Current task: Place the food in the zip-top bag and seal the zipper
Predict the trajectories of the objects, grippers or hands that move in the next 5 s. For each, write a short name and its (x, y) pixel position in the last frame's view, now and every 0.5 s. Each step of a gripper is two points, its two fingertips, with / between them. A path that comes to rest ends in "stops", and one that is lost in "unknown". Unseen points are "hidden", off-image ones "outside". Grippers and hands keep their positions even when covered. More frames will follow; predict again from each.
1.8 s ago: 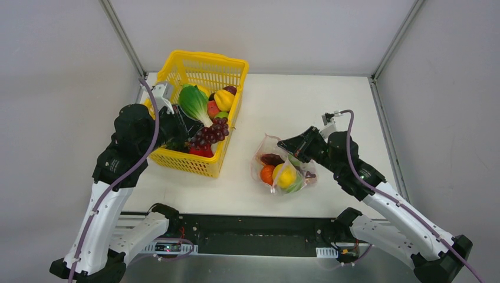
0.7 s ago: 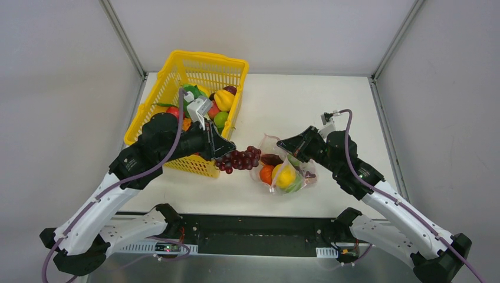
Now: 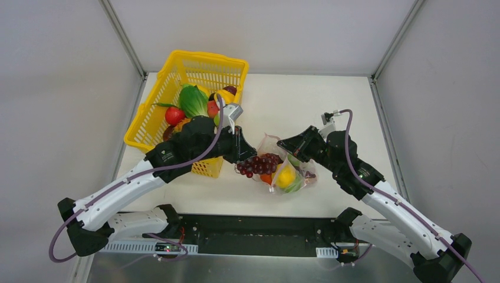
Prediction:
bunch of dark red grapes: (259, 165) (266, 163) stops
yellow lemon: (284, 176) (286, 177) (293, 174) (293, 175) (291, 176) (292, 176) (292, 176) (292, 176) (294, 176) (291, 177) (288, 177)
round green fruit: (293, 183) (294, 182) (300, 178) (301, 177) (301, 177) (301, 177) (301, 177) (301, 177) (303, 177) (299, 177) hidden
robot's left gripper: (256, 151)/(257, 152) (267, 151)/(268, 151) (278, 148)/(279, 148) (275, 152)/(280, 154) (266, 148)/(279, 154) (245, 149)/(260, 156) (245, 160)/(260, 166) (247, 163)/(259, 168) (255, 168)/(255, 168) (254, 164)/(254, 164) (254, 156)/(254, 156)

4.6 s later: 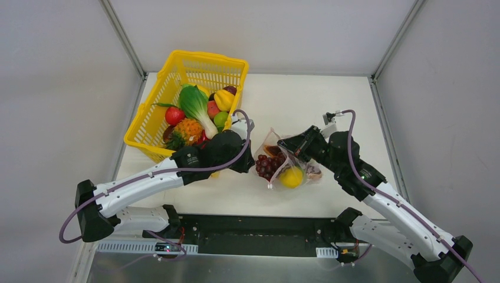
bunch of dark red grapes: (270, 166) (270, 161) (272, 150) (273, 141) stops
clear zip-top bag: (287, 162) (283, 159) (281, 152) (272, 150) (270, 150) stops
yellow lemon: (291, 177) (287, 177) (283, 171) (270, 165) (267, 165) stops
orange fruit: hidden hidden (270, 159) (257, 153) (253, 152) stops
round green fruit: (298, 177) hidden (277, 172) (258, 171) (252, 172) stops
robot's left gripper: (255, 161)/(255, 161) (255, 155)/(255, 155) (257, 141)/(257, 141) (260, 122)/(260, 122) (257, 126)/(260, 128) (234, 124)/(255, 133) (198, 119)/(223, 125) (181, 126)/(206, 126) (194, 135)/(216, 134) (206, 141)/(218, 140) (190, 137)/(211, 137)
robot's right gripper: (279, 141)/(279, 141) (281, 138)/(282, 138) (285, 130)/(286, 130) (294, 128)/(294, 128) (292, 128)/(292, 128) (292, 128)/(292, 128) stops

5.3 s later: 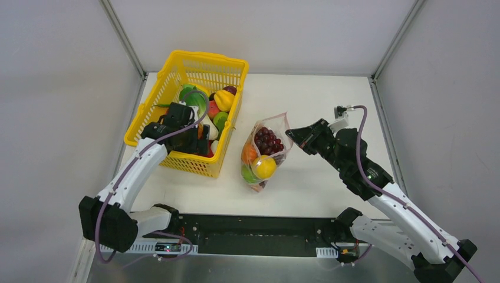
red bell pepper: (199, 143) (198, 141) (197, 142) (197, 142) (201, 136) (215, 126) (229, 124) (243, 121) (253, 130) (260, 145) (262, 152)
robot's left gripper: (187, 150)/(208, 152) (189, 155)/(201, 156) (185, 147)/(197, 148) (185, 141)/(197, 141) (188, 134)/(200, 134) (208, 125)/(216, 127) (236, 137)/(243, 142) (238, 130)/(246, 136) (257, 128)/(266, 134) (248, 137)/(258, 145) (252, 143)/(261, 154)

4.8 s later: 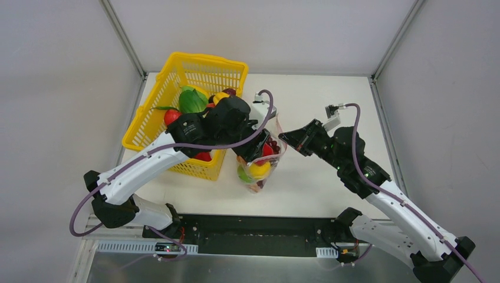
bunch of dark red grapes: (266, 145) (266, 144) (263, 140) (261, 137) (260, 137) (260, 137) (261, 140) (262, 142) (262, 143) (259, 144) (258, 146)
red bell pepper: (263, 152) (262, 152) (263, 149) (264, 147) (263, 153) (263, 153) (266, 154) (267, 157) (267, 159) (264, 161) (262, 164)
yellow lemon: (259, 167) (259, 167) (255, 163) (253, 161) (254, 166) (253, 166) (259, 172) (265, 175) (264, 175) stops
round green fruit: (247, 174) (246, 174) (243, 168) (241, 163) (242, 168) (242, 168) (247, 177) (254, 181) stops
robot's left gripper: (253, 143)/(262, 153) (244, 138)/(259, 154) (250, 140)/(259, 150) (249, 138)/(259, 147) (224, 131)/(242, 143) (245, 139)/(248, 140) (250, 133)/(250, 133) (252, 143)/(254, 145) (237, 134)/(252, 147) (224, 126)/(242, 140) (250, 119)/(264, 134)
robot's right gripper: (280, 135)/(280, 135) (280, 135)/(280, 135) (278, 135)/(278, 135) (278, 136)/(278, 136) (278, 135)/(278, 135) (277, 136)/(277, 136) (284, 131)/(284, 131) (282, 131)/(282, 131) (280, 133)/(280, 133) (276, 136)/(276, 136) (271, 141)/(271, 141)

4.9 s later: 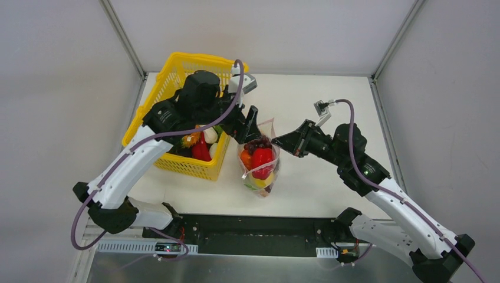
bunch of dark red grapes: (258, 146) (257, 146) (251, 144) (253, 134) (255, 127) (255, 125) (255, 123) (255, 122) (256, 123) (258, 137) (257, 153)
red bell pepper: (263, 163) (260, 165) (251, 160) (257, 150) (263, 144) (263, 143) (263, 141) (263, 139) (265, 137) (276, 137) (274, 147)
clear zip-top bag: (259, 158) (258, 159) (254, 158) (254, 144) (255, 134) (255, 133) (255, 131) (255, 131) (257, 132) (266, 143) (270, 157)
yellow lemon: (263, 177) (261, 179) (254, 175) (257, 161) (259, 151) (258, 150) (259, 149) (259, 147) (262, 148) (279, 154) (284, 164)
orange fruit: (248, 159) (247, 160) (243, 159) (243, 150) (243, 142) (243, 141) (244, 140) (244, 139) (247, 141) (261, 155) (267, 170)
round green fruit: (253, 181) (252, 182) (250, 181) (251, 168) (252, 159) (251, 158) (252, 156) (252, 154) (256, 156) (276, 170) (287, 182)
robot's left gripper: (247, 119)/(262, 134) (257, 116)/(268, 129) (264, 124)/(264, 124) (252, 108)/(252, 108) (246, 100)/(246, 100) (245, 99)/(245, 99) (244, 97)/(244, 97) (245, 96)/(245, 96) (245, 95)/(245, 95) (244, 102)/(245, 101) (230, 105)/(250, 106)
robot's right gripper: (272, 140)/(272, 140) (270, 143)/(271, 143) (270, 141)/(273, 141) (278, 144)/(287, 141) (276, 156)/(289, 150) (257, 166)/(272, 155) (263, 156)/(271, 153) (264, 154)/(274, 151) (268, 152)/(269, 152) (287, 146)/(287, 146) (288, 156)/(288, 156)

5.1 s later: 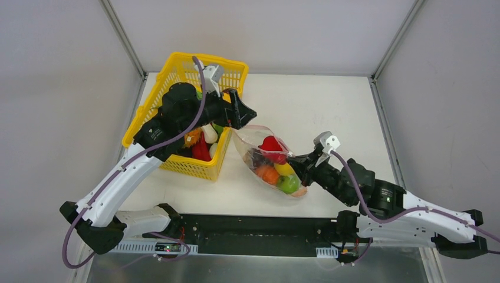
bunch of dark red grapes: (257, 156) (257, 161) (256, 161) (256, 161) (257, 161) (258, 160) (259, 161) (257, 166) stops
round green fruit: (288, 184) (288, 182) (289, 177) (289, 179) (290, 179) (291, 178) (292, 178) stops
robot's left gripper: (238, 106)/(256, 112) (277, 129)/(280, 155) (287, 132)/(288, 154) (290, 142)/(290, 146) (291, 143)/(291, 145) (292, 142)/(291, 147) (293, 145)/(293, 145) (288, 145)/(288, 146) (284, 147)/(284, 147) stops
robot's right gripper: (287, 158)/(287, 158) (285, 155)/(285, 155) (284, 148)/(284, 148) (286, 151)/(286, 151) (286, 152)/(286, 152) (288, 151)/(288, 151) (289, 151)/(289, 151) (293, 150)/(293, 150) (284, 157)/(293, 147) (284, 151)/(286, 149) (290, 149)/(290, 149)

